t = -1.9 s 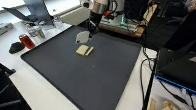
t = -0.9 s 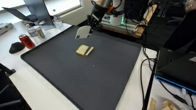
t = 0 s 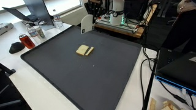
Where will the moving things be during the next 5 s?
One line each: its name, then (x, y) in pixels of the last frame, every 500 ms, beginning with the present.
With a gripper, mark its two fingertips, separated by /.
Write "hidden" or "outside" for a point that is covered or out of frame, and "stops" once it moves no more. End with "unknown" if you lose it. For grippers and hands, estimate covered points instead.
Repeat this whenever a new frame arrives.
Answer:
white dough scraper: (87, 24) (82, 23) (78, 24) (77, 25) (78, 28) (78, 30) (76, 33) (76, 37) (72, 38) (68, 39) (70, 39)
gripper: (93, 23)/(93, 23) (87, 20)/(87, 20) (83, 22)/(84, 22) (82, 23)/(83, 23) (85, 26)/(86, 26) (81, 27)/(82, 27) (79, 31)/(79, 30) (82, 35)/(82, 35) (79, 36)/(79, 36) (74, 38)/(74, 37) (76, 38)/(76, 38)

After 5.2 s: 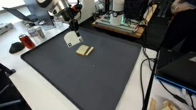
white dough scraper: (73, 39) (72, 31) (75, 32) (76, 36) (79, 39) (78, 41) (79, 43) (80, 44) (80, 44) stops
gripper: (79, 37)/(79, 36) (78, 29)/(79, 29) (82, 31)/(82, 31) (82, 35)/(83, 35) (85, 37)/(85, 37) (83, 39)/(83, 39) (84, 41)/(84, 41) (85, 41)/(85, 41) (85, 42)/(86, 42) stops

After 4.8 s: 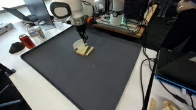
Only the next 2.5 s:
white dough scraper: (80, 45) (78, 46) (76, 46) stops
large bread slice: (82, 50) (80, 51) (78, 51) stops
gripper: (85, 42)/(85, 43) (85, 43)/(85, 43) (82, 44)/(82, 44) stops

